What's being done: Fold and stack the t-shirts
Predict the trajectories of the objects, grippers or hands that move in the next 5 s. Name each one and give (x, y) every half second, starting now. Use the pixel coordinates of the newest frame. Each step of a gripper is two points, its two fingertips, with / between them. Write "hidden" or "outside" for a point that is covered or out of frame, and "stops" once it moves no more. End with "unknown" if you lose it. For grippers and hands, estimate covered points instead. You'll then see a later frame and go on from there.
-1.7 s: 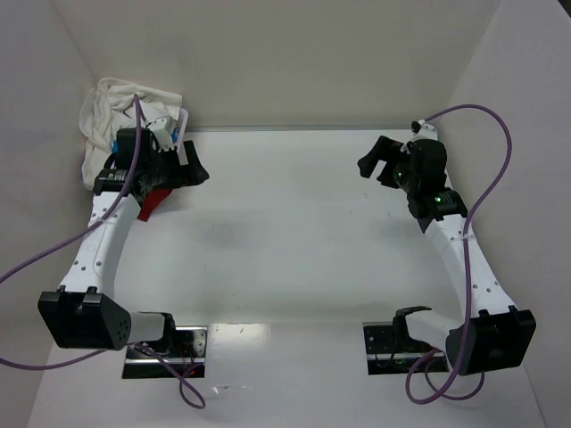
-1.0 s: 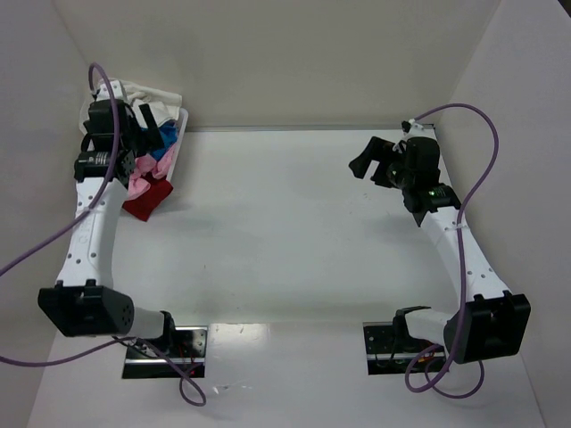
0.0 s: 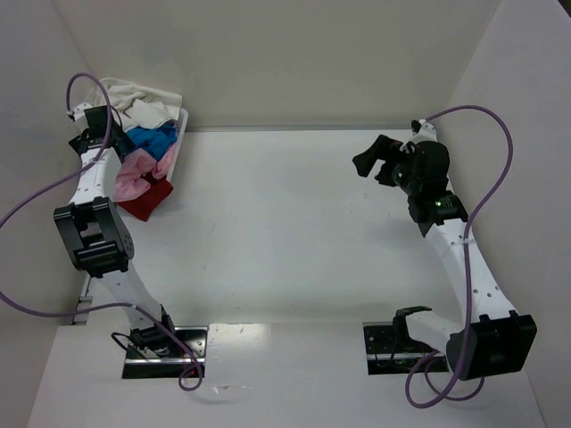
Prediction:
white t-shirt: (121, 117) (121, 117) (121, 117) (126, 113) (170, 126) (229, 199) (234, 230) (257, 202) (277, 194) (282, 176) (285, 179)
robot's left gripper: (97, 163)/(119, 148) (94, 160)/(111, 145) (104, 165)/(112, 157) (102, 148)/(102, 148) (129, 44)/(129, 44) (209, 141)/(209, 141) (211, 135)/(211, 135) (280, 140)/(280, 140) (282, 110)/(282, 110) (281, 96)/(281, 96) (291, 102)/(291, 102)
robot's right gripper: (355, 158)/(380, 165) (355, 162)/(381, 170) (356, 163)/(382, 171) (358, 164)/(383, 172) (353, 155)/(375, 160) (357, 168)/(377, 166) (356, 176)/(378, 175) (353, 172)/(377, 174) (350, 168)/(373, 171) (340, 179)/(361, 178) (321, 174)/(343, 171)

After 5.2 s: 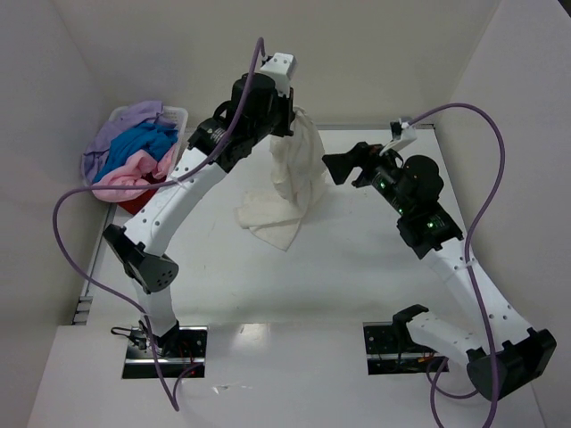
white t-shirt: (287, 186) (286, 186) (286, 186) (294, 182) (340, 177) (371, 197) (373, 183) (376, 183) (375, 184) (373, 184) (354, 168)
robot's left gripper: (293, 115)/(293, 115) (295, 112)/(295, 112) (297, 113)/(297, 113) (280, 132)/(282, 133) (262, 142)/(290, 151) (309, 203)/(324, 217) (320, 217)/(336, 232) (320, 213)/(337, 225) (330, 220)/(335, 224) (327, 219)/(327, 219) (253, 109)/(253, 109)
robot's right gripper: (324, 155)/(349, 152) (304, 145)/(331, 138) (313, 140)/(325, 137) (337, 116)/(337, 116) (396, 97)/(396, 97) (402, 98)/(402, 98) (423, 80)/(423, 80) (427, 82)/(427, 82) (427, 85)/(427, 85) (432, 87)/(432, 87) (453, 85)/(453, 85)

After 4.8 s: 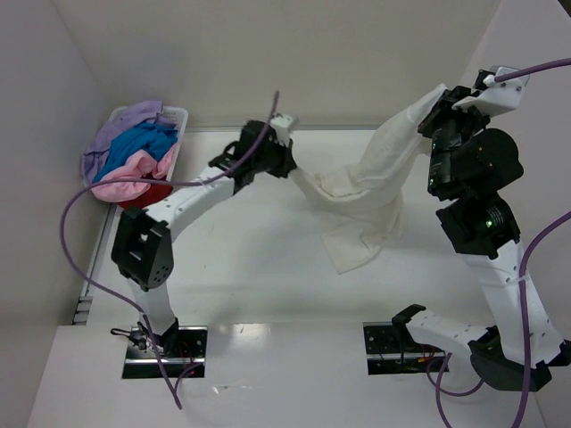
white t-shirt: (371, 184) (325, 140) (294, 139) (283, 155) (299, 164) (316, 178) (360, 231) (385, 256) (390, 256) stops
robot's left gripper: (296, 166)/(296, 166) (194, 52)/(194, 52) (153, 62)/(153, 62) (154, 86)/(154, 86) (153, 107)/(153, 107) (114, 113)/(114, 113) (211, 150)/(212, 150) (289, 212)/(301, 224) (313, 263)/(325, 278) (314, 271)/(326, 285) (322, 279)/(322, 279)
robot's right gripper: (443, 87)/(443, 87) (472, 80)/(472, 80) (480, 89)/(480, 89) (466, 90)/(466, 90) (476, 97)/(476, 97) (544, 96)/(544, 96) (386, 142)/(386, 142) (410, 141)/(410, 141) (433, 143)/(433, 143) stops

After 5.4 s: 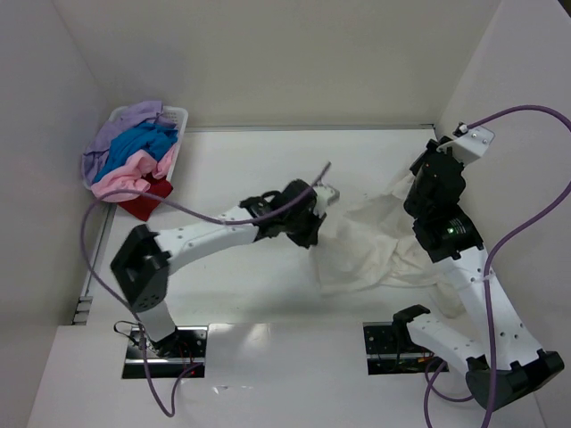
white t-shirt: (385, 247) (314, 170) (327, 171) (341, 205) (331, 226) (330, 228) (330, 228) (331, 228) (332, 226) stops
robot's left gripper: (315, 242)/(315, 242) (235, 134)/(235, 134) (195, 141)/(195, 141) (217, 188)/(217, 188) (232, 222)/(235, 222) (236, 231)/(263, 229) (245, 266)/(269, 266) (258, 271)/(266, 272) (260, 247)/(260, 247) (244, 207)/(244, 207) (247, 210)/(249, 210)
robot's right gripper: (438, 147)/(438, 147) (458, 131)/(458, 131) (491, 108)/(491, 108) (486, 109)/(486, 109) (406, 142)/(406, 142) (400, 139)/(400, 139) (396, 138)/(396, 138) (396, 138)/(396, 138) (399, 137)/(399, 137) stops

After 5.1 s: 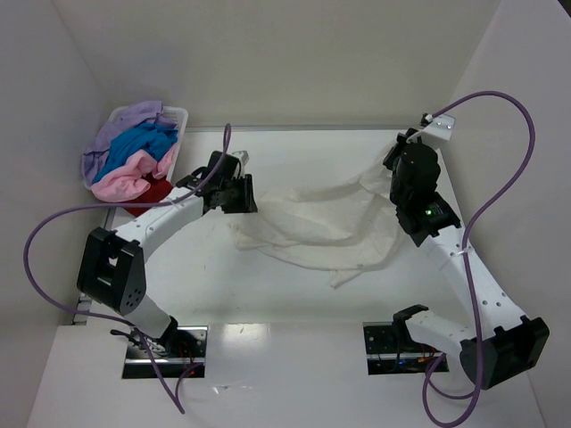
white t-shirt: (331, 223) (331, 223) (331, 223) (326, 215) (307, 189) (312, 228) (312, 237) (311, 239) (311, 239) (311, 239) (309, 233)
robot's left gripper: (245, 210)/(257, 210) (241, 225)/(264, 224) (249, 228)/(263, 228) (249, 195)/(249, 195) (213, 144)/(213, 144) (215, 229)/(237, 228) (229, 228)/(253, 224) (248, 204)/(269, 201) (255, 209)/(270, 206) (264, 209)/(276, 207) (267, 206)/(267, 206)
robot's right gripper: (402, 140)/(402, 140) (402, 140)/(402, 140) (401, 142)/(401, 142) (403, 142)/(403, 142) (416, 138)/(416, 138) (419, 142)/(419, 142) (415, 146)/(415, 146) (411, 151)/(411, 151) stops

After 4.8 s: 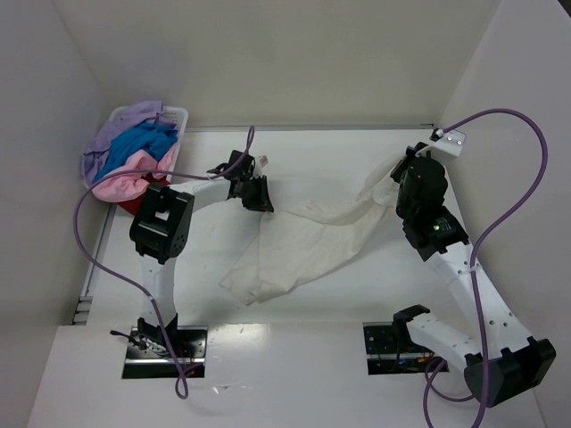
white t-shirt: (311, 239) (307, 227) (300, 223) (294, 217) (279, 212) (264, 219) (260, 226) stops
robot's left gripper: (270, 211)/(272, 210) (255, 183)/(255, 183) (221, 207)/(221, 207) (203, 204)/(203, 204) (196, 167)/(196, 167) (180, 159)/(180, 159) (194, 181)/(194, 181) (197, 187)/(197, 187) (199, 190)/(199, 190) stops
robot's right gripper: (410, 153)/(410, 153) (414, 153)/(414, 153) (422, 153)/(422, 153) (432, 136)/(432, 136) (421, 154)/(421, 154) (383, 192)/(383, 192) (364, 202)/(377, 211) (361, 199)/(378, 212) (356, 203)/(373, 213) (358, 188)/(371, 195) (355, 189)/(365, 194)

